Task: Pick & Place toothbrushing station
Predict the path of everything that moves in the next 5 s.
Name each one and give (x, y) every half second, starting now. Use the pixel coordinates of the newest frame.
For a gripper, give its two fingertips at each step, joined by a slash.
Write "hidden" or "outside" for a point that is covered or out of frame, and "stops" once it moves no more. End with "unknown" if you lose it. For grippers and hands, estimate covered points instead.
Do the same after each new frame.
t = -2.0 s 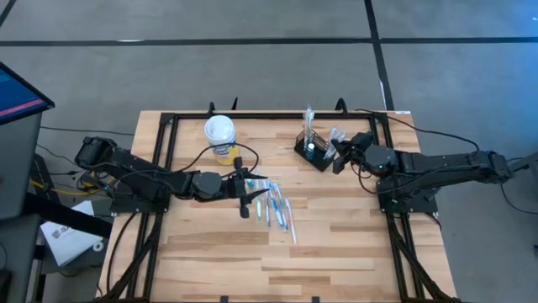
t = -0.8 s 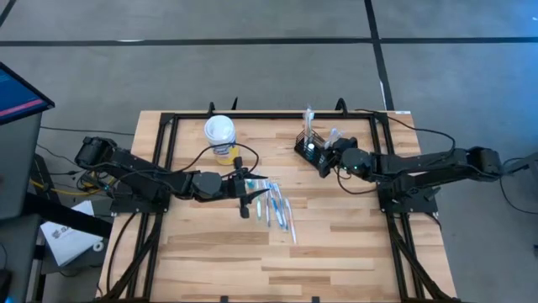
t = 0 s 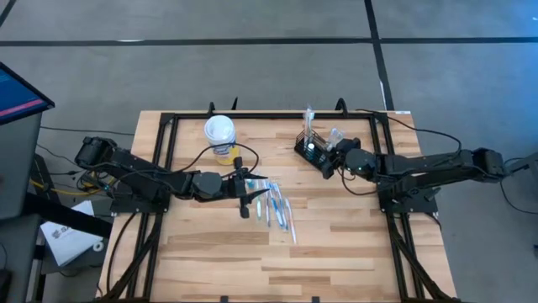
robot's left gripper: (268, 178)/(269, 188) (268, 178)/(269, 188) (268, 178)/(269, 188) (265, 181)/(267, 191) (253, 186)/(255, 195) (242, 185)/(245, 193) (237, 184)/(242, 191) (243, 183)/(249, 191) (246, 178)/(253, 186) (249, 177)/(256, 184) (253, 180)/(255, 183)
robot's right gripper: (322, 150)/(324, 148) (321, 151)/(325, 147) (325, 146)/(328, 142) (320, 161)/(322, 157) (312, 176)/(313, 170) stops

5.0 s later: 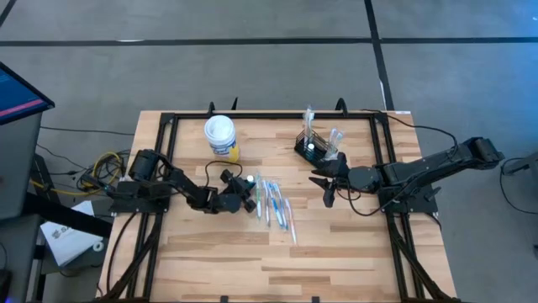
small blue mouthwash bottle: (250, 183) (253, 188) (251, 193) (251, 201) (252, 207) (252, 210) stops
robot's left gripper: (253, 180)/(255, 183) (256, 188)/(257, 191) (252, 195)/(253, 198) (253, 206)/(254, 208) (253, 213)/(253, 216) (252, 218)/(252, 221) stops
robot's right gripper: (309, 178)/(311, 172) (309, 178)/(311, 173) (307, 185)/(308, 179) (304, 193)/(304, 187) (284, 205)/(283, 199) (269, 214)/(267, 208) (261, 216)/(259, 211) (261, 213)/(259, 205) (259, 213)/(256, 203) (259, 213)/(256, 204) (254, 218)/(251, 208)

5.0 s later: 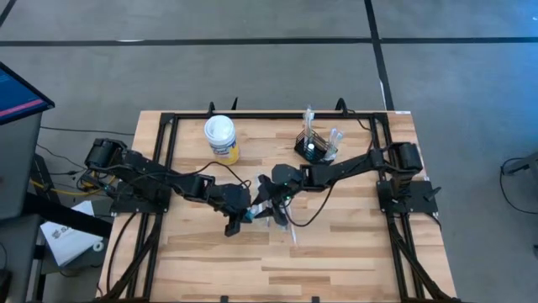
small blue mouthwash bottle: (251, 213) (251, 213) (251, 213) (251, 213) (251, 213) (251, 213) (257, 211) (263, 208) (283, 183) (301, 162) (309, 147)
robot's left gripper: (251, 219)/(251, 222) (251, 218)/(251, 221) (251, 218)/(251, 221) (251, 218)/(251, 221) (251, 218)/(251, 221) (251, 217)/(251, 222) (253, 216)/(252, 222) (247, 201)/(247, 210) (250, 201)/(250, 209) stops
robot's right gripper: (254, 218)/(251, 208) (250, 218)/(248, 210) (251, 217)/(249, 212) (251, 219)/(249, 213) (251, 218)/(249, 214) (251, 219)/(249, 215) (253, 218)/(251, 214) (263, 209)/(262, 205) (281, 186)/(281, 181) (301, 162)/(302, 158) (309, 146)/(310, 142)

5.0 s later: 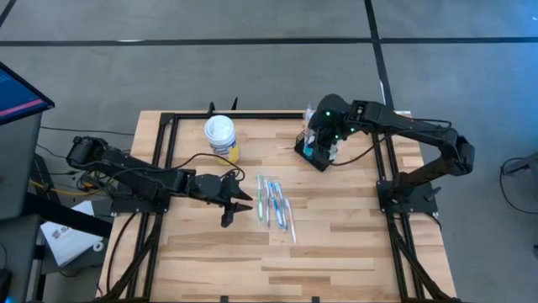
robot's right gripper: (309, 146)/(310, 142) (315, 136)/(316, 132) (316, 133)/(317, 130) (315, 135)/(317, 131) (316, 136)/(317, 133) (316, 137)/(317, 134) (317, 139)/(319, 135) (316, 139)/(317, 135) (318, 136)/(319, 133) (317, 134)/(318, 131) (317, 141)/(318, 138)

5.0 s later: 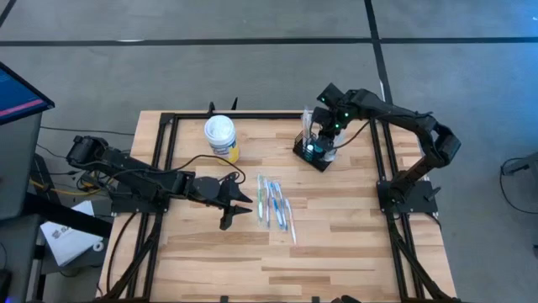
robot's right gripper: (317, 141)/(318, 138) (317, 146)/(318, 142) stops

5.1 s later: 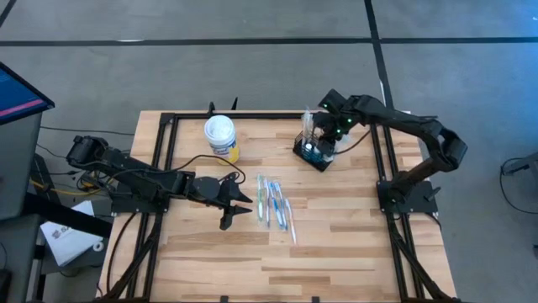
green wrapped toothbrush: (260, 198) (260, 198) (260, 198) (260, 198) (260, 198) (262, 198) (261, 196) (260, 192) (261, 188) (260, 185) (260, 183)
robot's left gripper: (252, 202)/(252, 211) (252, 202)/(252, 211) (252, 195)/(255, 201) (250, 192)/(254, 196) (255, 190)/(259, 193) (256, 188)/(260, 191) (260, 189)/(263, 192) (261, 192)/(261, 192) (263, 184)/(263, 184) (259, 179)/(259, 179) (259, 179)/(259, 179)
robot's right gripper: (317, 148)/(319, 144) (314, 162)/(315, 157) (314, 188)/(314, 182) (318, 194)/(319, 188) (318, 192)/(319, 186) (317, 192)/(319, 185) (317, 192)/(319, 186) (317, 193)/(319, 187) (304, 192)/(305, 185) (291, 189)/(292, 182) (278, 186)/(278, 179)

